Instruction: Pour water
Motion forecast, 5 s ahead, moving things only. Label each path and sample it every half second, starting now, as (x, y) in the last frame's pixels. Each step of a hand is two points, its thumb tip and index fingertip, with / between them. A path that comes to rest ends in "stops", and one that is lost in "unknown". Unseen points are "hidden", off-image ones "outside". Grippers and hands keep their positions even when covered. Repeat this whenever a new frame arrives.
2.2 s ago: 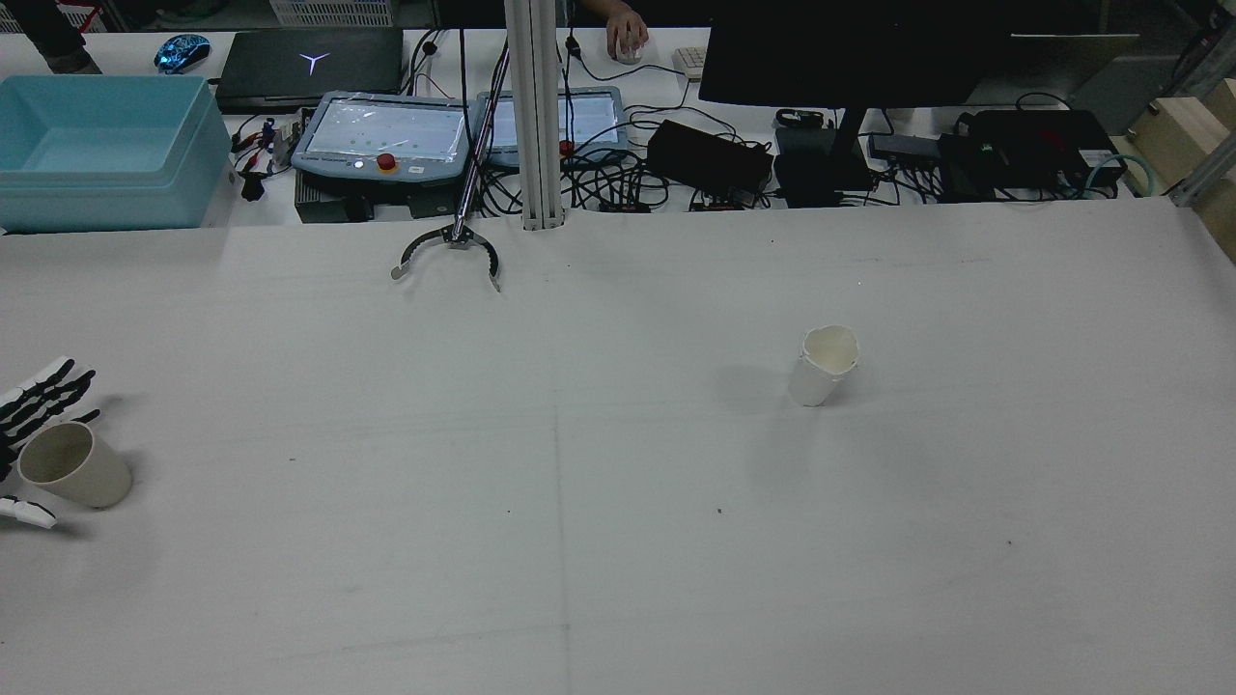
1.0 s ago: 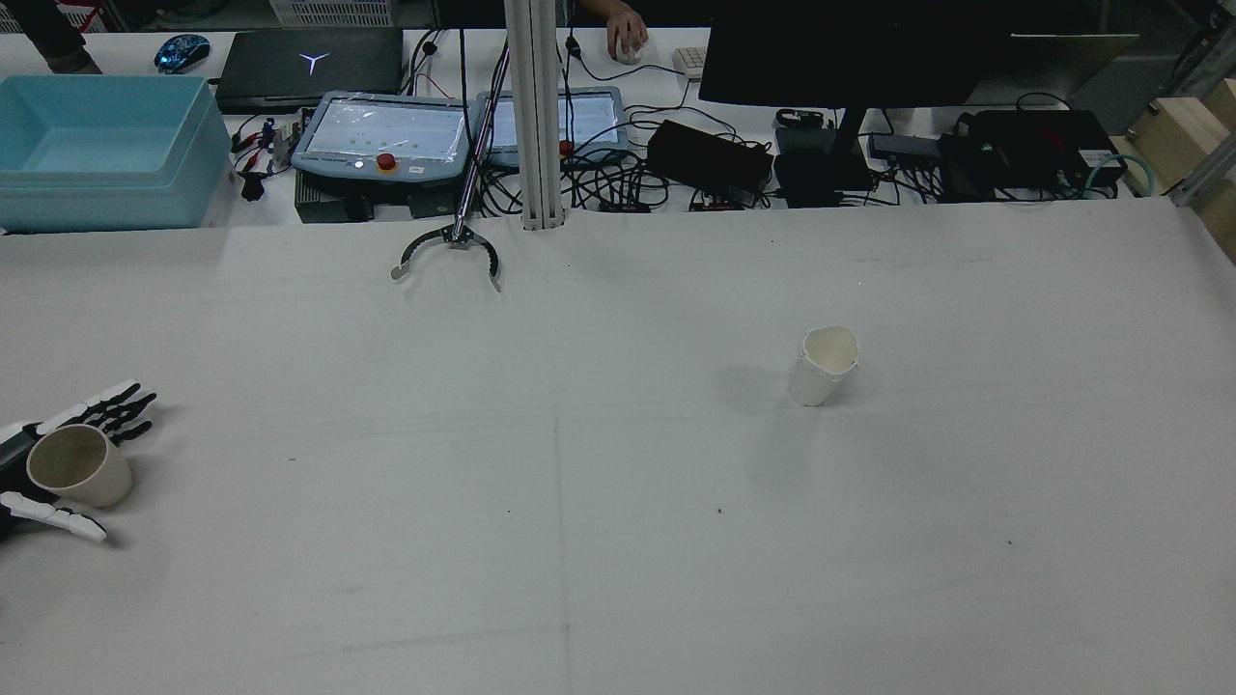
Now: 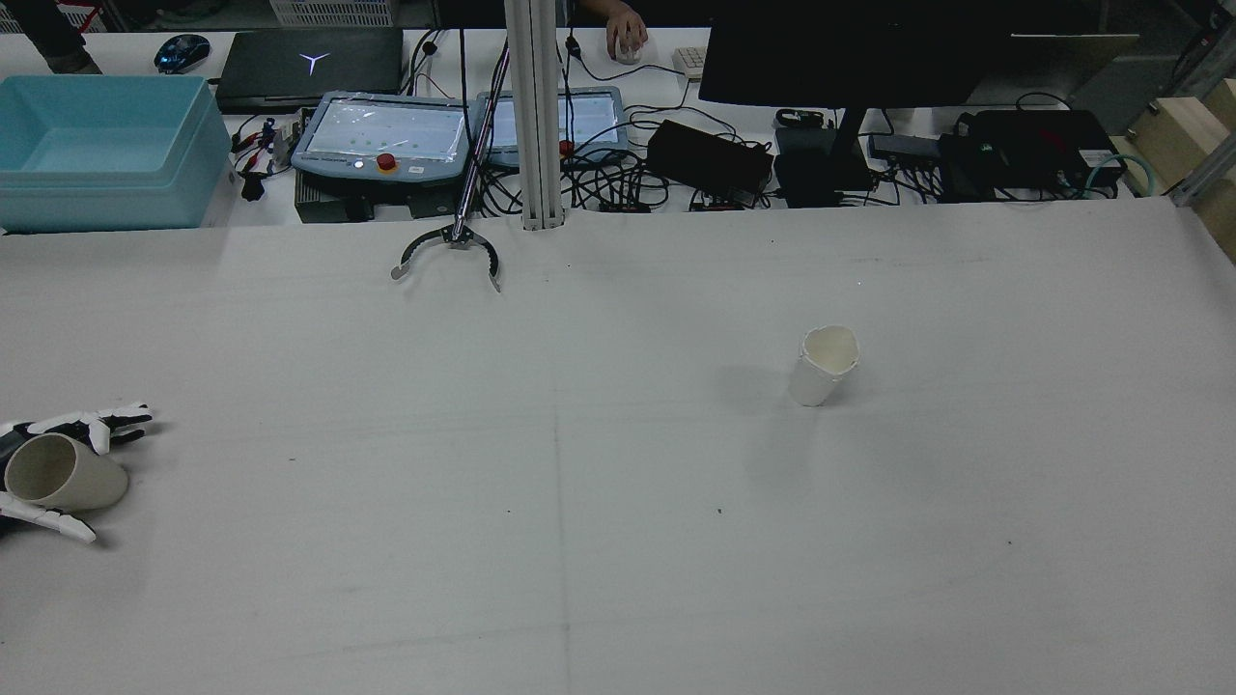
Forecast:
beige paper cup: (66, 473) (32, 441) (7, 414) (6, 404) (4, 410) (1, 420) (0, 425) (0, 431) (0, 436) stops
left robot hand: (95, 539)/(151, 409) (63, 490)/(116, 388) (31, 463)/(93, 367) (10, 480)/(93, 355) outside outside outside outside outside outside outside
right robot hand: outside outside outside outside (988, 240)/(998, 113) (850, 317)/(864, 206) (834, 354)/(846, 255) (838, 368)/(849, 276) (849, 362)/(866, 270) (863, 352)/(889, 257) (845, 369)/(892, 269)

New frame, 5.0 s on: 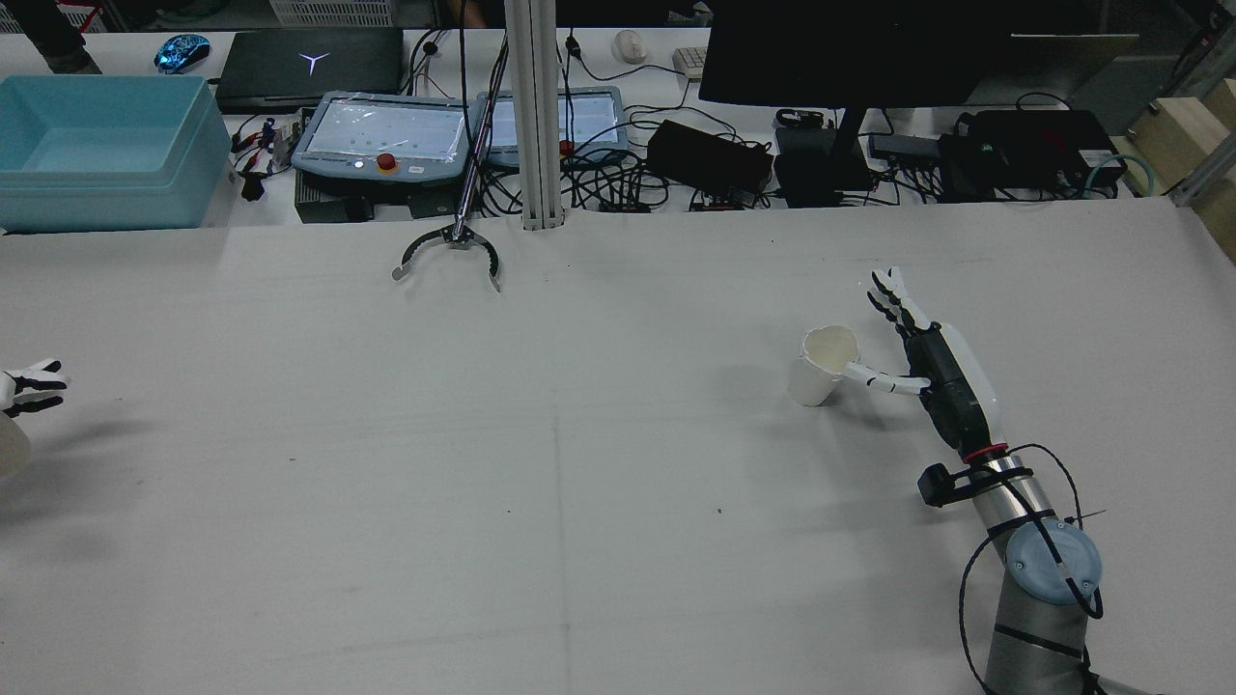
beige paper cup: (0, 442) (0, 444) (0, 446) (0, 448) (0, 450) (0, 448) (0, 447) (1, 444) (5, 435) (9, 425) (45, 401)
white paper cup: (825, 365) (825, 365) (825, 365) (825, 365) (824, 365) (823, 365) (822, 365) (822, 363) (827, 355) (833, 347) (842, 319)
right robot hand: (846, 369)/(892, 268) (832, 375)/(880, 274) (822, 374)/(864, 275) (812, 373)/(847, 275) (803, 373)/(832, 277) (800, 379)/(827, 283) (796, 385)/(822, 289) (794, 387)/(819, 290) (797, 371)/(819, 277) (800, 356)/(819, 263) (805, 324)/(823, 227)

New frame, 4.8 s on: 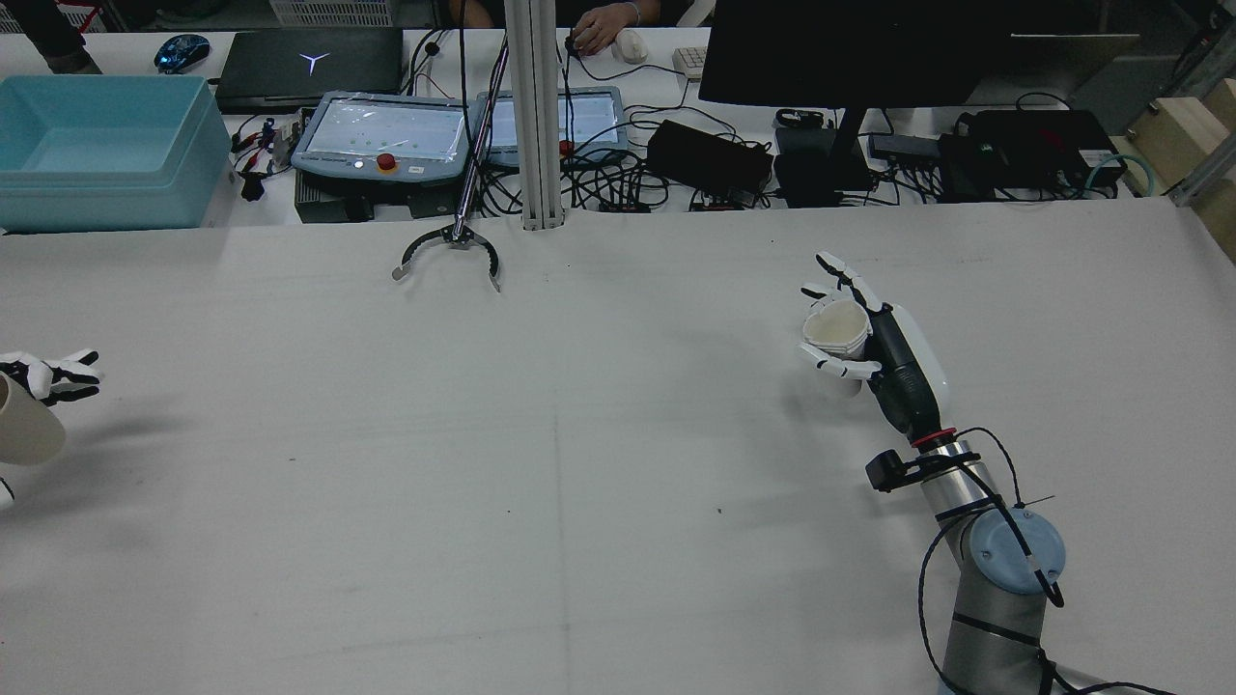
beige paper cup: (12, 419) (125, 364) (354, 396) (498, 434) (561, 458) (574, 461) (579, 460) (478, 387) (330, 388) (180, 392) (38, 396)
white paper cup: (836, 342) (854, 269) (849, 233) (788, 236) (733, 279) (709, 356) (710, 359) (765, 251) (818, 230) (870, 213) (919, 197)
left robot hand: (12, 502)/(100, 373) (134, 447)/(227, 335) (352, 479)/(441, 375) (491, 520)/(580, 421) (553, 548)/(640, 447) (565, 554)/(654, 450) (569, 552)/(658, 448) (472, 468)/(563, 366) (329, 464)/(415, 359) (184, 463)/(266, 355) (49, 461)/(125, 351)
right robot hand: (801, 346)/(819, 253) (813, 275)/(832, 170) (801, 245)/(816, 127) (736, 275)/(729, 131) (702, 328)/(650, 185) (719, 406)/(621, 284) (722, 408)/(620, 284) (743, 299)/(695, 158) (787, 266)/(763, 134) (832, 235)/(831, 113) (875, 206)/(894, 93)

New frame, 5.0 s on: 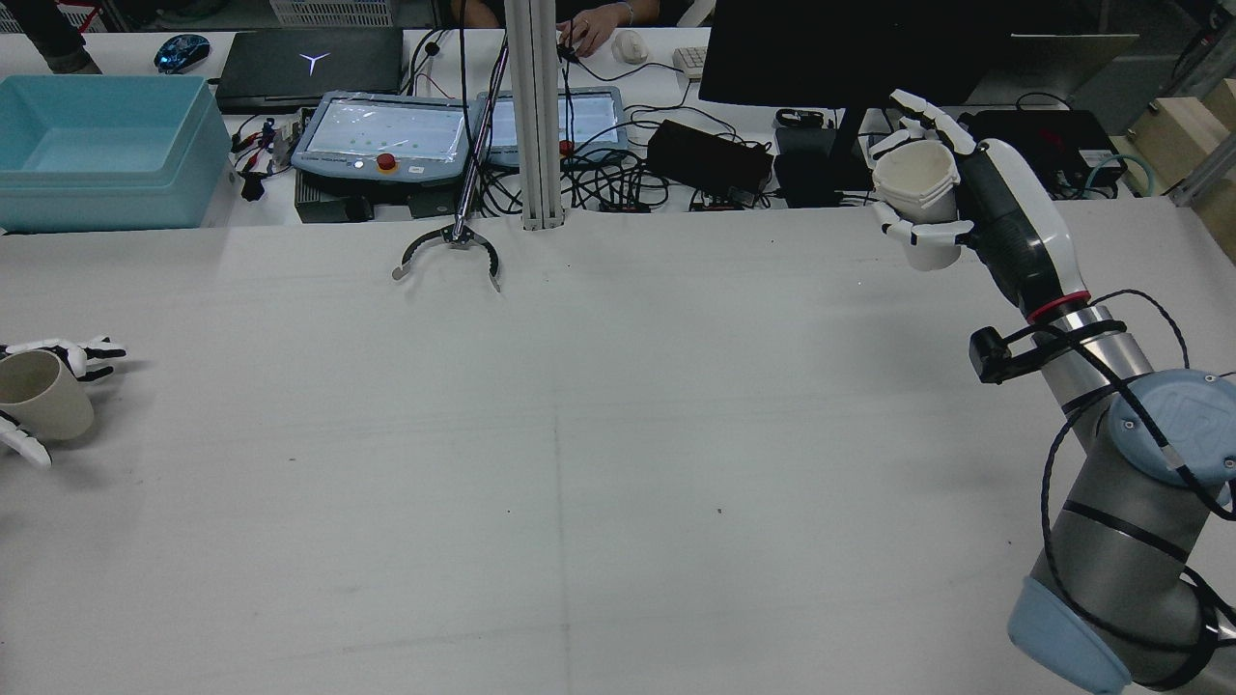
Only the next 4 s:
white paper cup: (919, 197) (918, 197) (917, 197) (918, 217) (919, 242) (919, 296) (941, 334) (924, 356) (914, 367)
left robot hand: (48, 461)/(126, 351) (53, 458)/(118, 345) (24, 483)/(80, 337) outside outside outside outside outside outside
right robot hand: (875, 207)/(894, 93) (872, 205)/(893, 93) (871, 205)/(892, 93) (877, 221)/(895, 120) (884, 241)/(898, 152) (888, 298)/(889, 221) (910, 338)/(917, 259) (905, 351)/(919, 262) (902, 357)/(919, 263)

